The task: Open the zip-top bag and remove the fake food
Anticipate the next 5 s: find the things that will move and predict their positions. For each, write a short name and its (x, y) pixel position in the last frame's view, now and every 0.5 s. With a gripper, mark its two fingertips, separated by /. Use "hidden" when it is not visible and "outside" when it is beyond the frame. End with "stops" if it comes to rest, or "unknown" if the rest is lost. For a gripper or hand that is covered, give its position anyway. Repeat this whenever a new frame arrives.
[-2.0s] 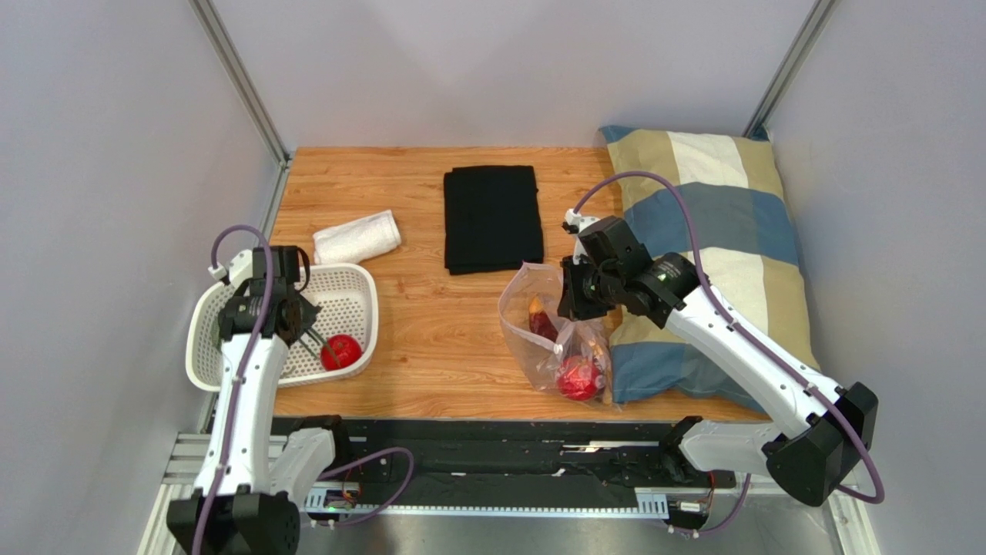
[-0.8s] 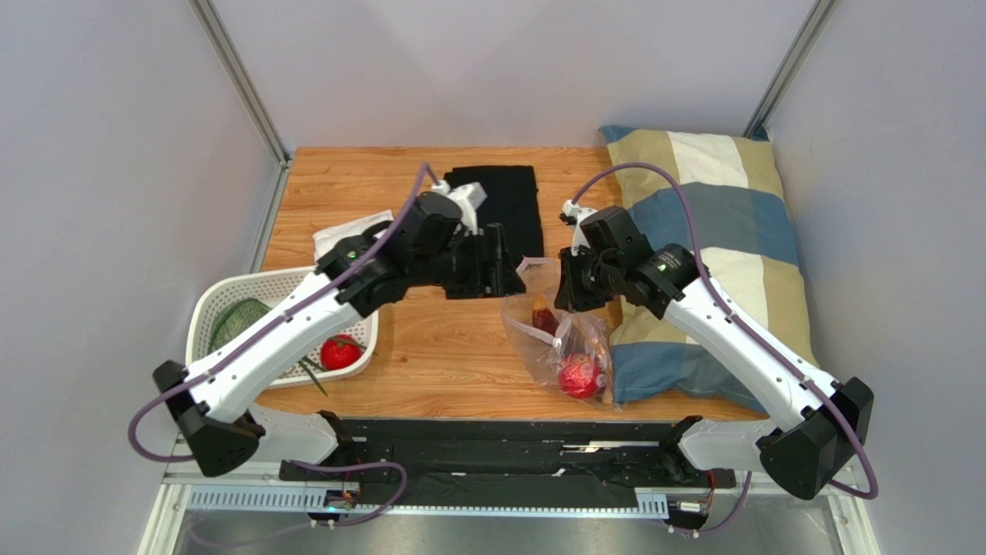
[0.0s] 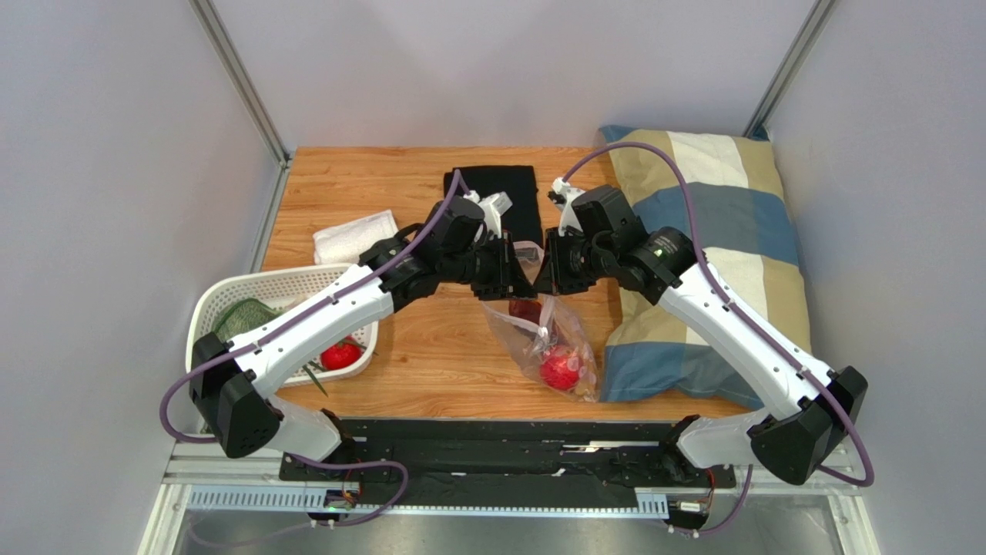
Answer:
clear zip-top bag: (541, 327) (523, 312) (506, 313) (504, 322) (513, 327) (511, 333) (506, 338) (508, 342) stops
red fake apple: (561, 367) (539, 349) (515, 349) (513, 357) (522, 359) (523, 365) (528, 369) (527, 373) (522, 377) (518, 375) (516, 362)
orange and maroon fake meat slab: (549, 338) (533, 320) (515, 319) (514, 327) (528, 339) (534, 342) (532, 341) (534, 342) stops
robot's left gripper: (535, 295)/(536, 295) (524, 303)/(526, 303) (507, 286)/(509, 285) (495, 309)/(495, 309) (512, 330)/(514, 329) (491, 348)/(498, 347) (499, 366)/(507, 365) (489, 372)/(496, 371) (498, 378)/(518, 374) (503, 388)/(524, 384) (507, 388)/(528, 384)
robot's right gripper: (535, 288)/(535, 288) (516, 267)/(516, 267) (499, 268)/(499, 268) (493, 267)/(498, 267) (553, 287)/(575, 294) (568, 357)/(577, 358) (548, 384)/(558, 384) (556, 362)/(558, 362) (545, 375)/(545, 375) (535, 380)/(535, 380) (532, 384)/(532, 384)

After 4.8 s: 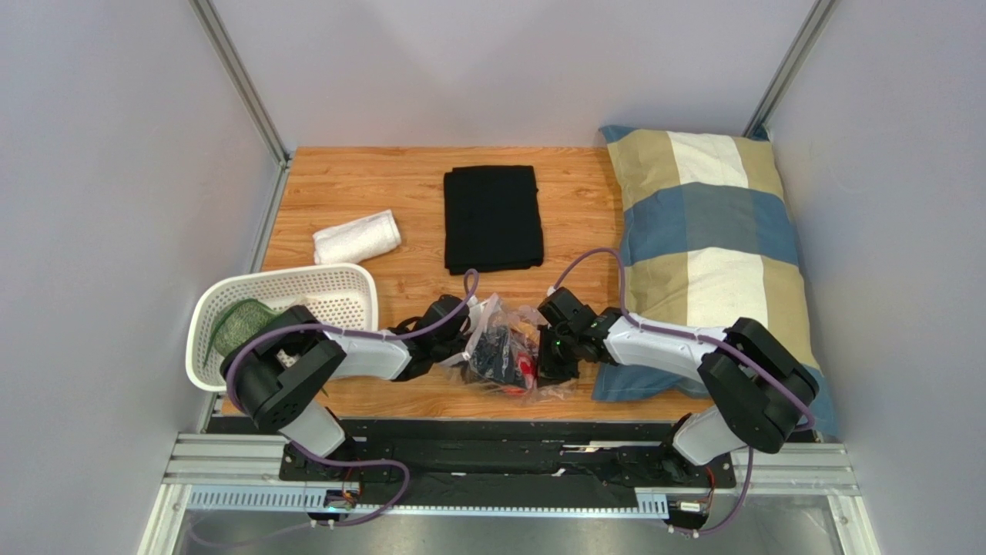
clear zip-top bag: (512, 350) (513, 342) (517, 343) (519, 346) (518, 344) (519, 343) (520, 342) (520, 332) (489, 354) stops
red fake apple: (516, 372) (516, 350) (519, 366) (514, 363) (512, 358) (508, 360) (507, 360) (495, 350) (484, 361) (478, 323) (415, 290)
orange and maroon fake meat slab: (536, 348) (538, 347) (543, 346) (544, 347) (544, 348) (546, 348) (548, 347) (537, 335) (510, 365) (521, 362) (528, 354)
robot's left gripper: (507, 388)/(528, 385) (509, 376)/(512, 376) (486, 373)/(497, 374) (493, 377)/(516, 379) (491, 363)/(522, 368) (492, 356)/(522, 360) (502, 362)/(524, 365) (487, 344)/(514, 353) (469, 353)/(492, 369) (486, 296)/(517, 307) (404, 271)/(443, 274)
robot's right gripper: (531, 384)/(532, 384) (534, 380)/(534, 380) (550, 374)/(550, 374) (535, 367)/(536, 367) (527, 377)/(528, 377) (531, 353)/(531, 353) (536, 370)/(536, 371) (558, 364)/(559, 364) (559, 367)/(559, 367) (546, 310)/(569, 312) (549, 327)/(575, 325)

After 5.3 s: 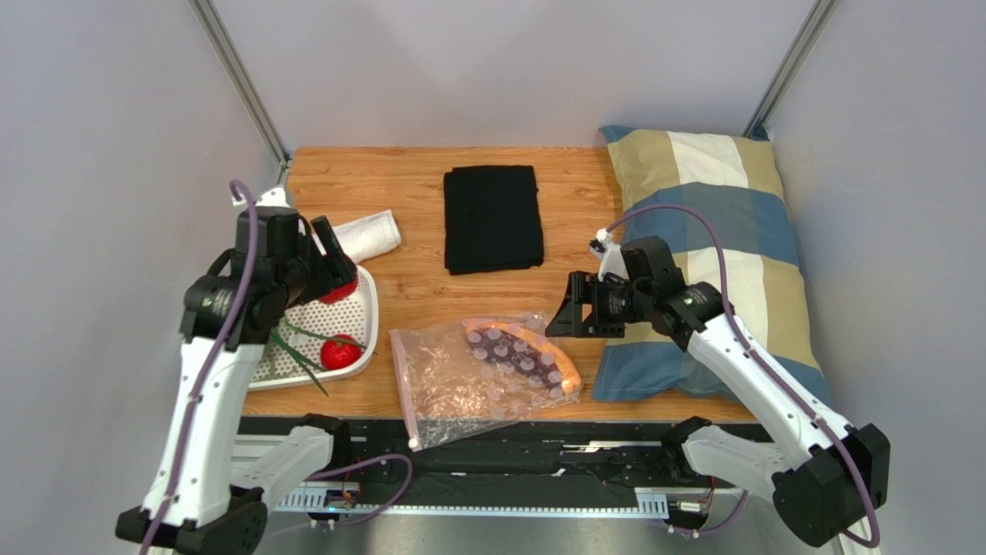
clear zip-top bag: (476, 376) (476, 376) (476, 376) (476, 376) (479, 376) (479, 369) (469, 362) (466, 350) (454, 349) (453, 345) (459, 343)
red fake apple: (334, 284) (336, 301) (325, 301) (316, 304) stops
orange and maroon fake meat slab: (522, 356) (522, 356) (522, 356) (522, 356) (522, 356) (520, 359) (507, 354) (497, 351) (482, 351) stops
robot's left gripper: (318, 283)/(354, 267) (318, 309)/(347, 287) (296, 309)/(332, 278) (244, 341)/(283, 300) (290, 354)/(320, 326) (400, 357)/(402, 355) (421, 343)/(421, 343) (432, 333)/(432, 333) (429, 309)/(429, 309) (431, 306)/(431, 306) (445, 303)/(445, 303)
robot's right gripper: (547, 332)/(575, 333) (525, 335)/(561, 329) (426, 341)/(469, 321) (391, 365)/(434, 340) (423, 366)/(426, 364) (436, 344)/(437, 344) (429, 337)/(430, 336) (419, 320)/(419, 320) (416, 308)/(416, 308) (411, 303)/(411, 303) (426, 301)/(426, 301)

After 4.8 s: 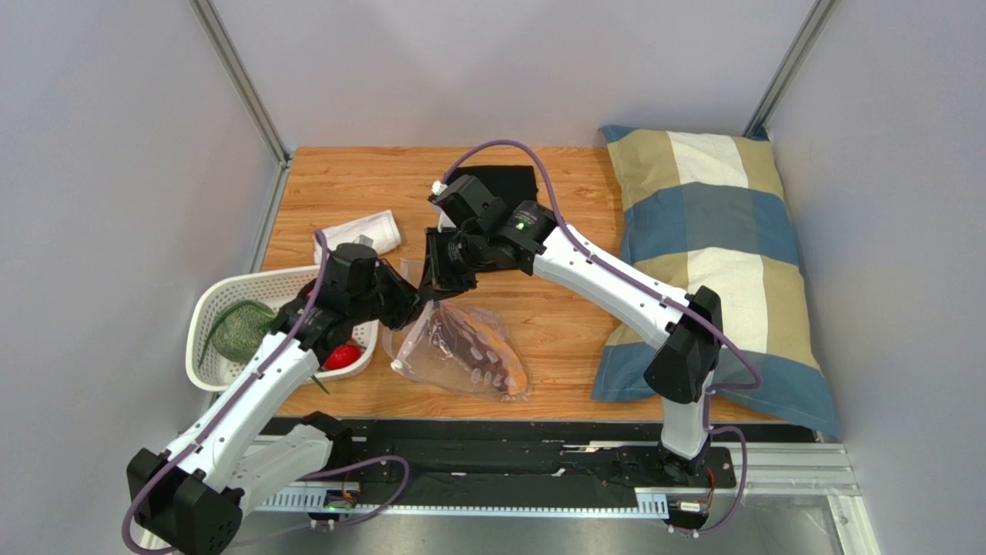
clear zip-top bag: (451, 344) (468, 341) (473, 332) (484, 335) (488, 337) (488, 338) (485, 339) (481, 339) (481, 335) stops
orange and maroon fake meat slab: (476, 350) (494, 351) (494, 342) (508, 342) (516, 343) (519, 344) (517, 352) (516, 355) (516, 354) (513, 354) (504, 353)
robot's left gripper: (438, 303)/(438, 303) (456, 313)/(456, 313) (467, 316)/(467, 316) (466, 323)/(470, 321) (469, 331)/(477, 328) (457, 319)/(469, 314) (460, 331)/(468, 327) (468, 326)/(479, 322) (473, 320)/(485, 317) (484, 318)/(493, 315) (500, 311)/(507, 309)
robot's right gripper: (416, 300)/(417, 300) (436, 302)/(437, 302) (429, 289)/(430, 289) (443, 288)/(444, 288) (465, 295)/(498, 299) (516, 287)/(544, 294) (515, 330)/(546, 331) (513, 333)/(531, 333) (512, 333)/(526, 333) (513, 335)/(525, 336) (516, 344)/(517, 344)

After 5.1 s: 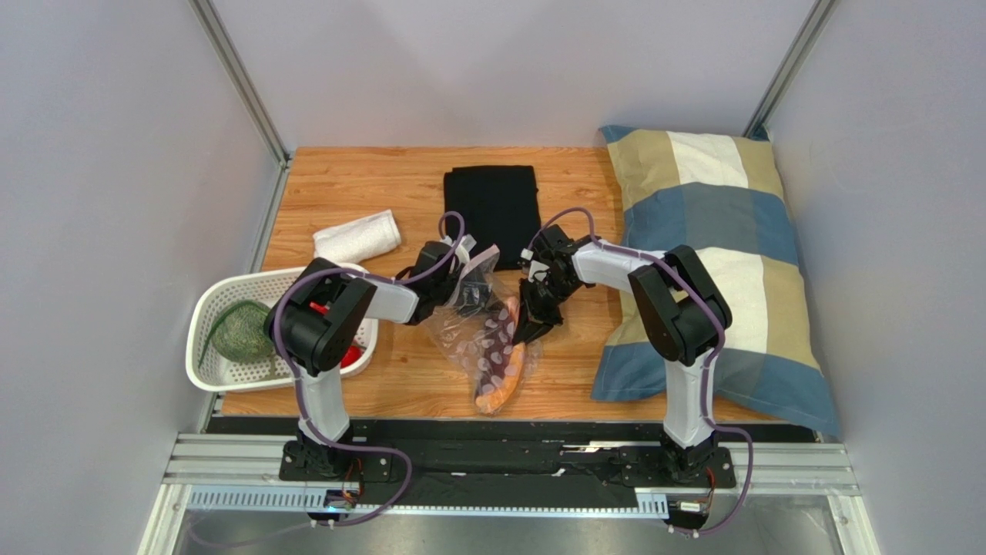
clear zip-top bag: (485, 327) (483, 335) (484, 341) (495, 338) (511, 336) (514, 327) (510, 321) (507, 329) stops
orange and maroon fake meat slab: (501, 353) (506, 364) (512, 364) (506, 342) (482, 308) (413, 242) (332, 281) (319, 303) (287, 312) (300, 320) (301, 324)
robot's left gripper: (505, 310)/(506, 310) (500, 313)/(500, 313) (494, 314)/(494, 314) (482, 304)/(482, 304) (453, 274)/(453, 274) (373, 215)/(373, 215) (283, 261)/(283, 261) (255, 291)/(255, 291) (234, 303)/(234, 303) (249, 310)/(279, 290) (363, 296)/(404, 285)
robot's right gripper: (515, 344)/(516, 344) (513, 338)/(527, 341) (521, 323)/(521, 323) (534, 324)/(535, 324) (552, 328)/(552, 328) (559, 310)/(559, 310) (554, 303)/(555, 303) (552, 311)/(553, 311) (549, 314)/(549, 313) (540, 317)/(564, 307) (530, 289)/(573, 271)

